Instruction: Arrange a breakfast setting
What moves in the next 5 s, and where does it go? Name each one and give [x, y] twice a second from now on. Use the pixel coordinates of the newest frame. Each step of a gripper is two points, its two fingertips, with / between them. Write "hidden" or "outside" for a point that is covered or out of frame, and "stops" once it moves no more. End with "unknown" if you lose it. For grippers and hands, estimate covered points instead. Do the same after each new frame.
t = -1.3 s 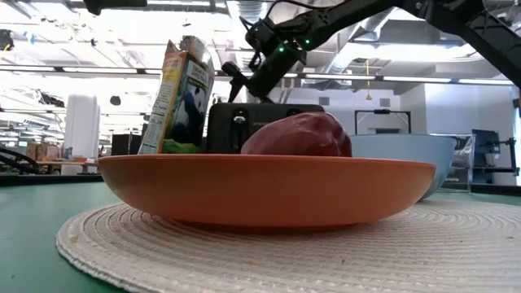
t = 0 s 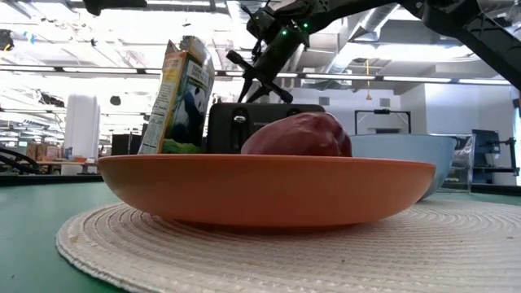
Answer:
seeded bagel: hidden hidden hidden [230, 3] [230, 0] [208, 1] [197, 30] [192, 53] [193, 104] [217, 130] [225, 138]
red apple: [298, 146] [298, 146] [298, 146] [298, 146] [298, 146] [298, 146] [298, 146] [299, 146] [302, 146] [319, 147] [329, 149]
robot's left gripper: [147, 4]/outside [147, 7]/outside [147, 7]/outside [146, 7]/outside [146, 9]/outside [146, 10]/outside [146, 9]/outside [141, 21]/outside stops
robot's right gripper: [240, 101]/[243, 103] [238, 78]/[241, 81] [245, 34]/[249, 38] outside outside outside outside outside [212, 54]/[213, 61] [243, 89]/[242, 93] [263, 100]/[259, 107]

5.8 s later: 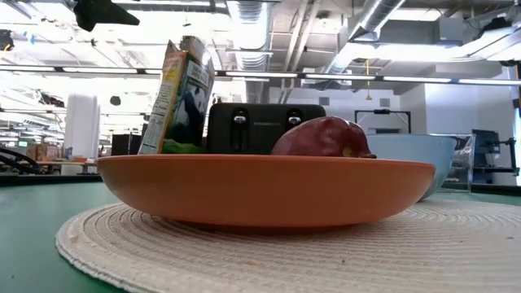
robot's left gripper: [141, 22]/outside [141, 20]/outside [141, 18]/outside [142, 16]/outside [144, 13]/outside [144, 15]/outside [144, 15]/outside [143, 16]/outside [144, 16]/outside [144, 14]/outside [146, 10]/outside

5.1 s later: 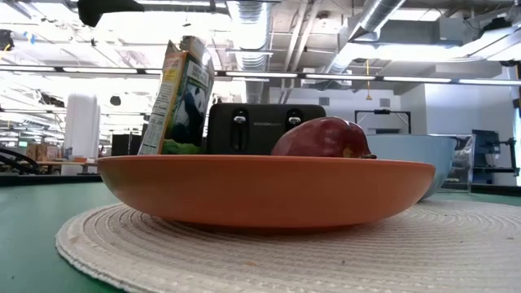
metal spoon with teal handle: hidden hidden hidden hidden hidden hidden hidden hidden hidden [493, 50] [496, 65]
robot's left gripper: [146, 8]/outside [148, 9]/outside [150, 11]/outside [151, 12]/outside [151, 12]/outside [151, 12]/outside [150, 13]/outside [150, 14]/outside [150, 15]/outside [153, 18]/outside [159, 18]/outside

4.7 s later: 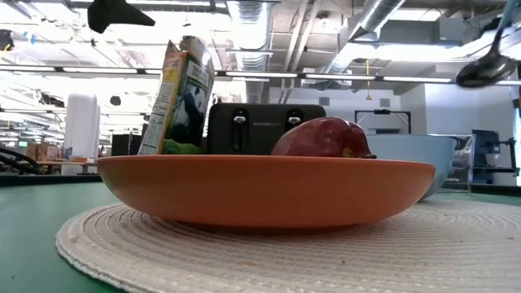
metal spoon with teal handle: [493, 50] [498, 75] [502, 105] [507, 124] [518, 146] [517, 167] [517, 187] [516, 207] stops
robot's left gripper: [156, 21]/outside [159, 10]/outside [158, 9]/outside [158, 8]/outside [158, 8]/outside [158, 8]/outside [158, 9]/outside [157, 7]/outside outside [93, 15]/outside [114, 34]/[102, 8]
robot's right gripper: outside outside [508, 24]/[507, 28] outside outside/[519, 96] outside outside/[519, 180] [500, 92]/[498, 109] outside outside outside/[421, 2]

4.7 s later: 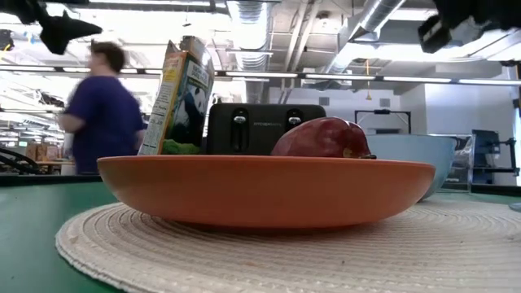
robot's left gripper: [101, 29]/[89, 2] [120, 51]/[112, 26] [130, 91]/[125, 72] [133, 91]/[129, 74] [132, 105]/[128, 90] stops
robot's right gripper: outside [438, 0]/[423, 16] [435, 19]/[422, 33] [434, 32]/[421, 47] [434, 77]/[425, 90] [442, 112]/[433, 123] [444, 120]/[436, 131] stops

